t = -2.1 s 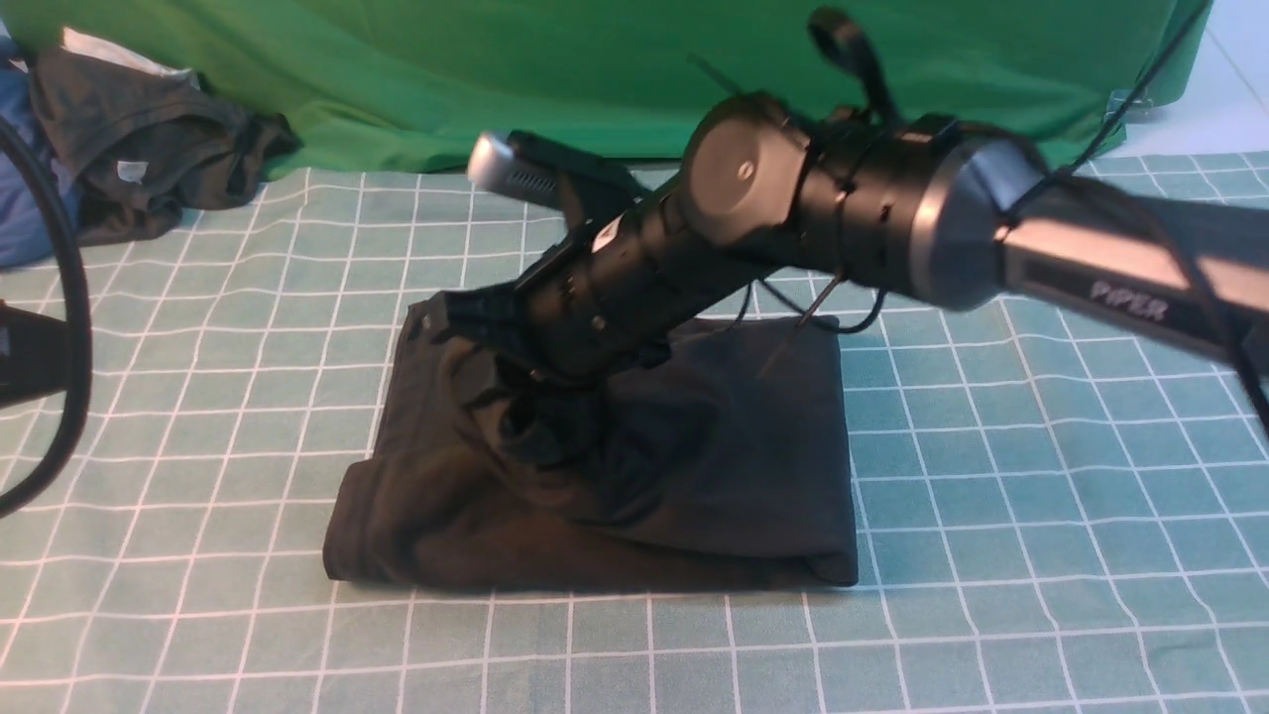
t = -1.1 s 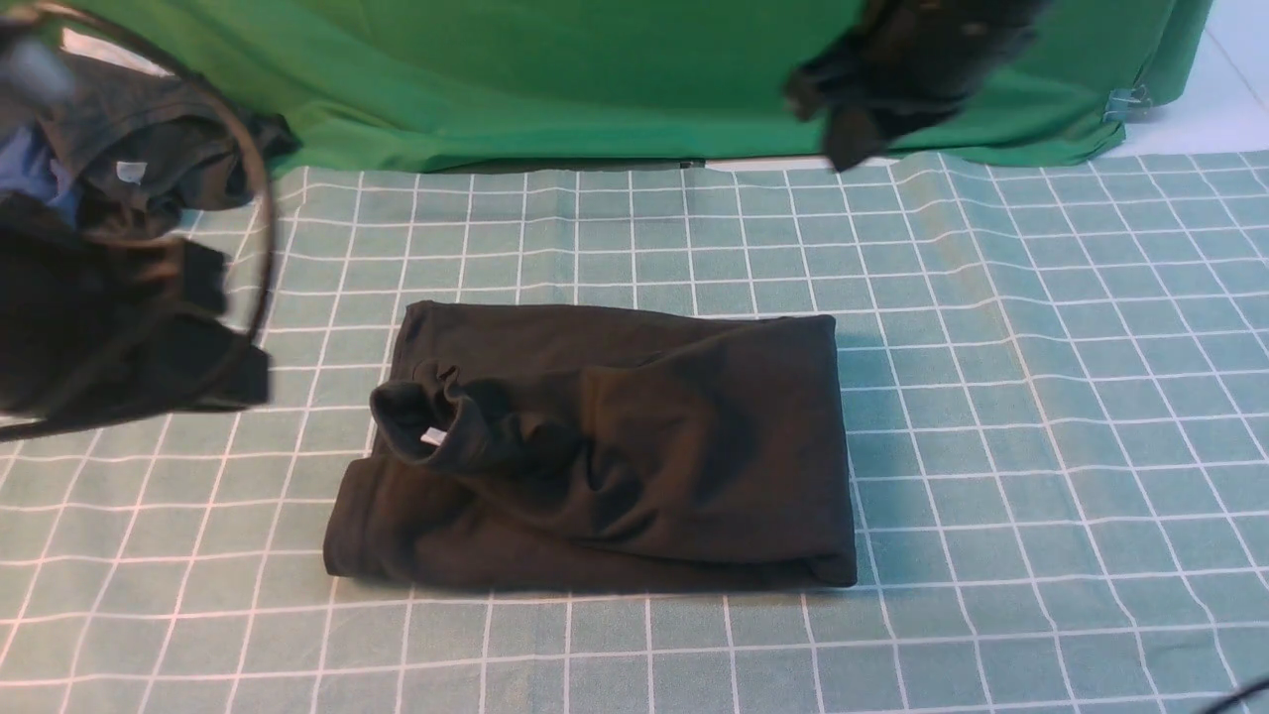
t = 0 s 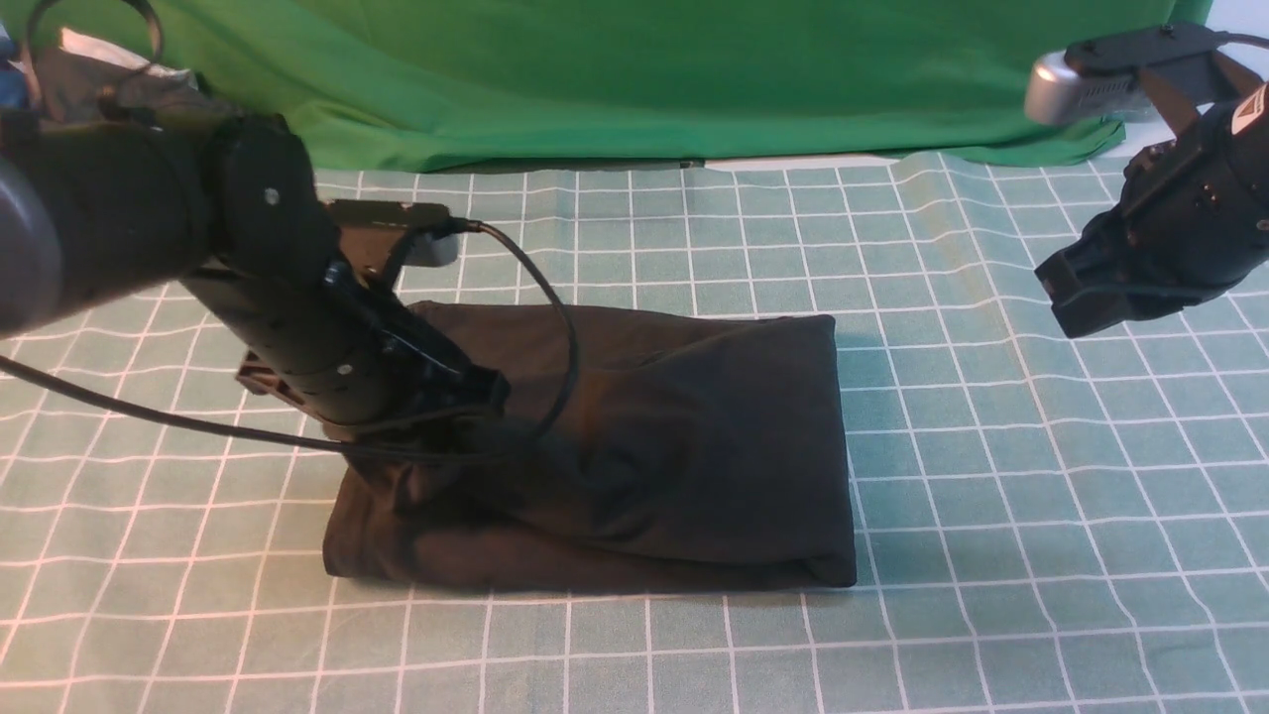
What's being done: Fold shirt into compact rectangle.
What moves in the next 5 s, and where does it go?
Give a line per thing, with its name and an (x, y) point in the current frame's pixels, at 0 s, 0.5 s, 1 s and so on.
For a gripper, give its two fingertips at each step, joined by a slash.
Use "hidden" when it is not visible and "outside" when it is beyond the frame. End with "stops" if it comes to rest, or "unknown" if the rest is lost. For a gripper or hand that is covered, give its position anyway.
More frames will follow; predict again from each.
robot's left gripper: (431, 447)/(435, 447) (358, 460)/(361, 461) (259, 441)/(322, 463) (369, 337)/(398, 339) (414, 521)/(415, 521) (405, 442)/(406, 442) (327, 376)/(350, 380) (337, 429)/(389, 435) (341, 402)/(344, 402) (308, 381)/(311, 381) (254, 363)/(312, 377)
robot's right gripper: (1066, 319)/(1069, 318) (1064, 329)/(1067, 328) (1048, 325)/(1050, 324) (1036, 313)/(1039, 313) (1030, 330)/(1032, 329) (941, 358)/(943, 357) (917, 361)/(919, 359) (917, 361)/(919, 359) (916, 357)/(918, 355) stops

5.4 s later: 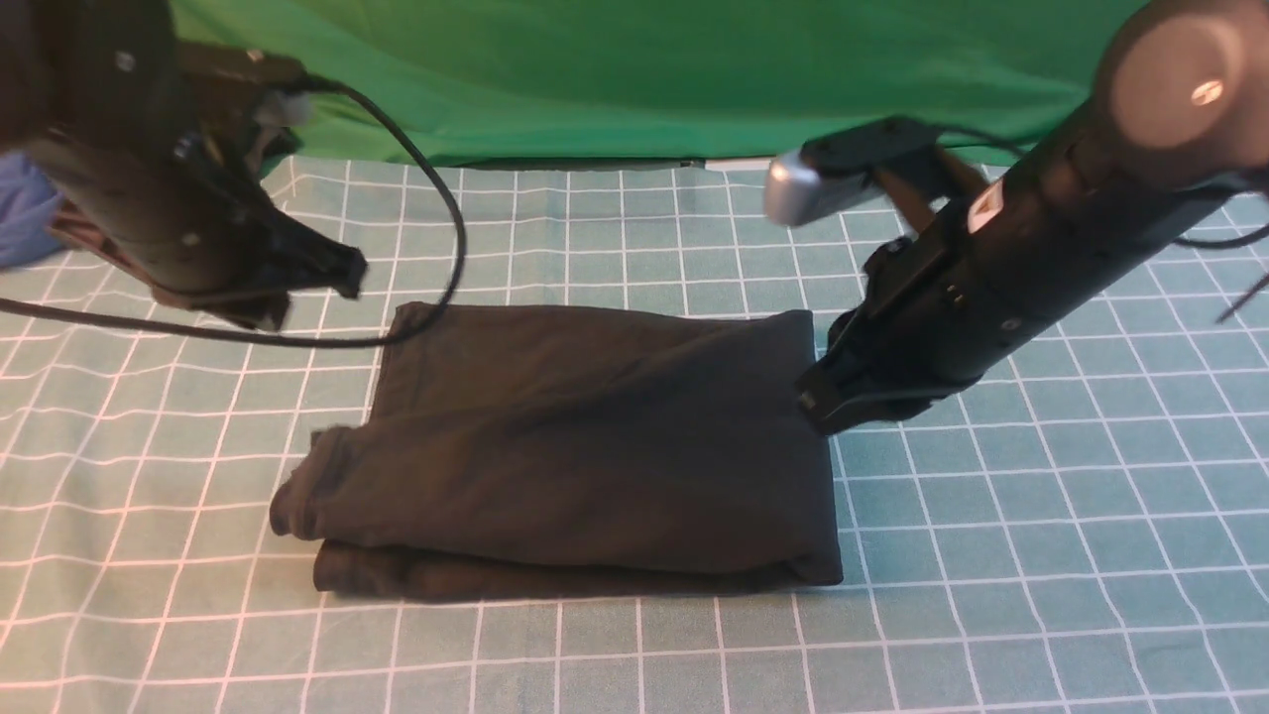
dark gray shirt: (585, 454) (585, 454) (585, 454) (587, 454) (589, 454) (601, 452) (654, 442) (672, 438) stops
robot's left gripper: (267, 316)/(273, 317) (406, 391)/(407, 391) (403, 533)/(404, 533) (375, 448)/(376, 448) (293, 425)/(294, 425) (262, 561)/(263, 561) (267, 535)/(268, 535) (273, 514)/(274, 514) (268, 416)/(270, 416) (297, 384)/(298, 384) (285, 384)/(287, 384)
robot's right gripper: (818, 414)/(821, 412) (782, 416)/(786, 414) (817, 549)/(820, 547) (851, 447)/(856, 444) (808, 344)/(867, 334) (787, 398)/(798, 395) (876, 379)/(883, 377) (962, 331)/(1002, 314) outside outside outside

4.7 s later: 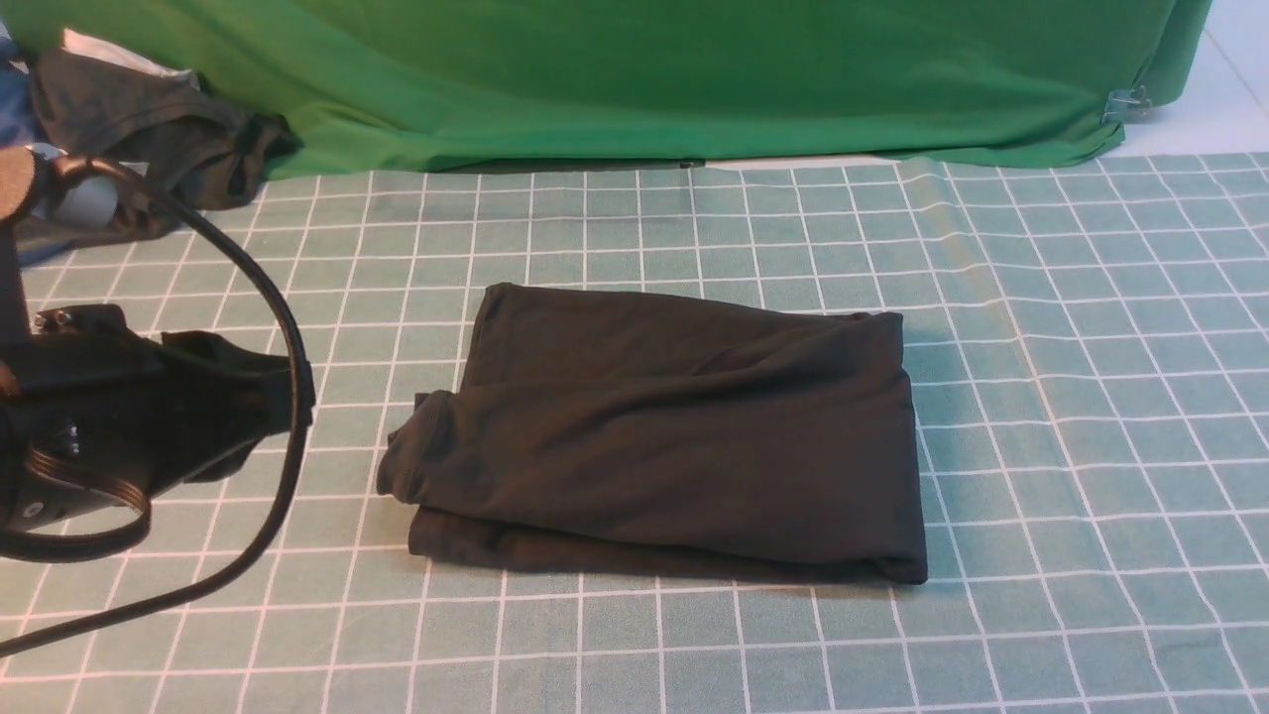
robot's left gripper: (295, 385)/(296, 385) (282, 374)/(284, 374) (241, 351)/(243, 351) (96, 501)/(99, 502) (94, 605)/(97, 605) stops

